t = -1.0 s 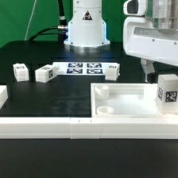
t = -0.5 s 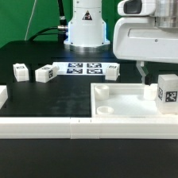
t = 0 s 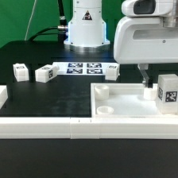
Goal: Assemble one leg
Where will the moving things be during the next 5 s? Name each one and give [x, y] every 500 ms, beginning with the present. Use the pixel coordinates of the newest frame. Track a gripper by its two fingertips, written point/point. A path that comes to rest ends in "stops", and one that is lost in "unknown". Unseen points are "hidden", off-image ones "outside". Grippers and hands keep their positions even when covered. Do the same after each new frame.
gripper: [153, 87]/outside [162, 87]/outside [161, 86]/outside [161, 85]/[175, 89] [167, 84]/[172, 89] [167, 82]/[173, 91] [161, 81]/outside [153, 85]/outside [153, 87]/outside [159, 88]/outside [161, 88]/outside

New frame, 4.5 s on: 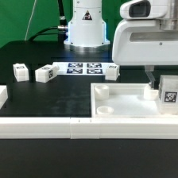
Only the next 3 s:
white table leg with tags: [169, 95] [168, 95] [168, 95] [168, 95] [167, 95] [165, 95] [165, 95]
gripper: [159, 88]/outside [161, 88]/outside [161, 87]/[176, 90] [163, 85]/[171, 90] [168, 85]/[168, 91] [170, 85]/[169, 92] [171, 83]/[170, 95]

